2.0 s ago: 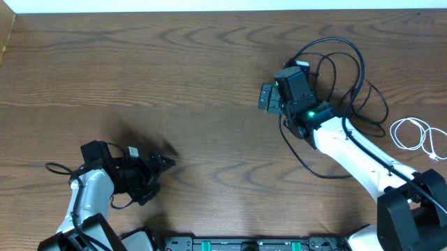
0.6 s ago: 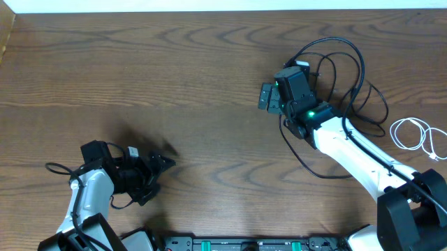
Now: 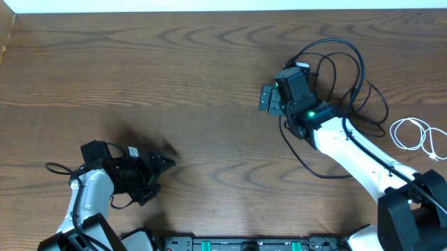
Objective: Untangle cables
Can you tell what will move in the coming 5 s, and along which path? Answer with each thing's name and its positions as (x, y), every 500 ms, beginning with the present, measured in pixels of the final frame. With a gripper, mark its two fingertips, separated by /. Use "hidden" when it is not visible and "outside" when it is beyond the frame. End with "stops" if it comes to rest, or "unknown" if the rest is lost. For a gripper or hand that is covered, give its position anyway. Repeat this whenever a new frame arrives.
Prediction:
robot's right gripper: (265, 92)/(298, 97) (272, 73)/(308, 78) (294, 71)/(332, 76) (311, 116)/(351, 120) (320, 159)/(361, 163) (332, 180)/(371, 184) (337, 186)/(373, 188) (325, 183)/(359, 186) (313, 157)/(343, 157) (310, 147)/(339, 146) (313, 143)/(340, 140)

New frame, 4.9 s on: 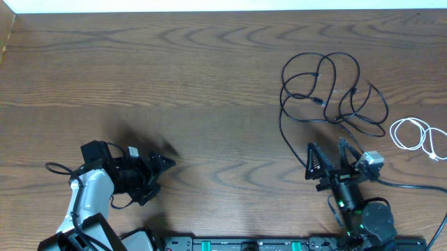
robot's left gripper: (159, 186)/(173, 163) (159, 186)/(173, 163) (159, 186)/(173, 163) (159, 186)/(173, 163) (159, 186)/(173, 163) (159, 186)/(173, 163) (159, 186)/(173, 163) (159, 186)/(173, 163) (147, 184)/(165, 162) (150, 162)/(173, 148) (165, 147)/(189, 144)
robot's right gripper: (311, 144)/(339, 141) (314, 142)/(341, 139) (313, 143)/(341, 142) (311, 146)/(339, 146) (315, 145)/(355, 138) stops

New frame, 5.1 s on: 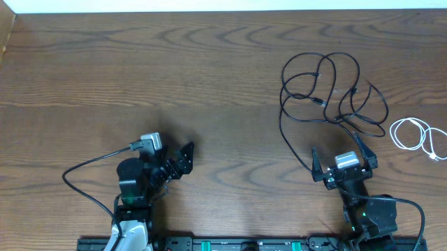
robot's left gripper: (167, 145)/(191, 144) (165, 156)/(190, 153) (158, 151)/(185, 150) (159, 141)/(189, 148) (133, 142)/(168, 141) stops

